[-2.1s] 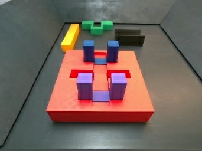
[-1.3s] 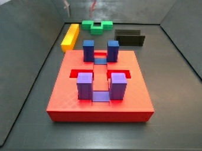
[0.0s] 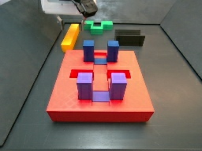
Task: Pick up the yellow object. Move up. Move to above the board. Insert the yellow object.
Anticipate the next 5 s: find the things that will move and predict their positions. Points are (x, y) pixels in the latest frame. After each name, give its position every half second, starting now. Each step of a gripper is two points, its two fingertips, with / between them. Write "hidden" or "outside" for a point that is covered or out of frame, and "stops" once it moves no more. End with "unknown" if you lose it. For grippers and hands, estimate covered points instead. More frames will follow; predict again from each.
yellow bar: (70, 38) (70, 38) (70, 38) (70, 38) (70, 38) (70, 38) (70, 38) (69, 38) (68, 36) (67, 29) (60, 1)
gripper: (82, 30)/(63, 30) (82, 35)/(64, 34) (82, 35)/(64, 35) (81, 37)/(63, 36) (80, 37)/(63, 36) (80, 39)/(62, 38) (75, 39)/(67, 38) (74, 39)/(66, 38) (74, 39)/(66, 38) (72, 31)/(63, 30) (67, 2)/(57, 2)

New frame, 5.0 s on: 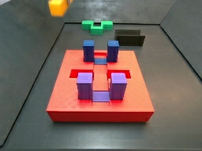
yellow bar: (60, 1) hidden hidden hidden (115, 2) (115, 13) (115, 32) (114, 50) (108, 56) (98, 57) (98, 62)
gripper: (67, 2)/(57, 2) outside outside outside outside (118, 6)/(98, 6) (121, 35)/(103, 35) (119, 47)/(102, 47) (114, 51)/(99, 50) (103, 55)/(87, 54) (104, 57)/(88, 56)

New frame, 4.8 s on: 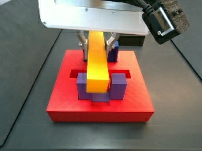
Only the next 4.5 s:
yellow bar: (98, 61) (99, 63) (100, 64) (102, 66) (104, 67) (105, 69) (103, 72) (103, 73) (102, 74) (101, 76)
gripper: (103, 58)/(88, 57) (108, 57)/(92, 56) (108, 58)/(92, 57) (107, 60)/(92, 60) (111, 60)/(95, 60) (111, 66)/(96, 64) (109, 69)/(95, 67) (108, 72)/(94, 70) (108, 72)/(94, 70) (107, 73)/(93, 72)

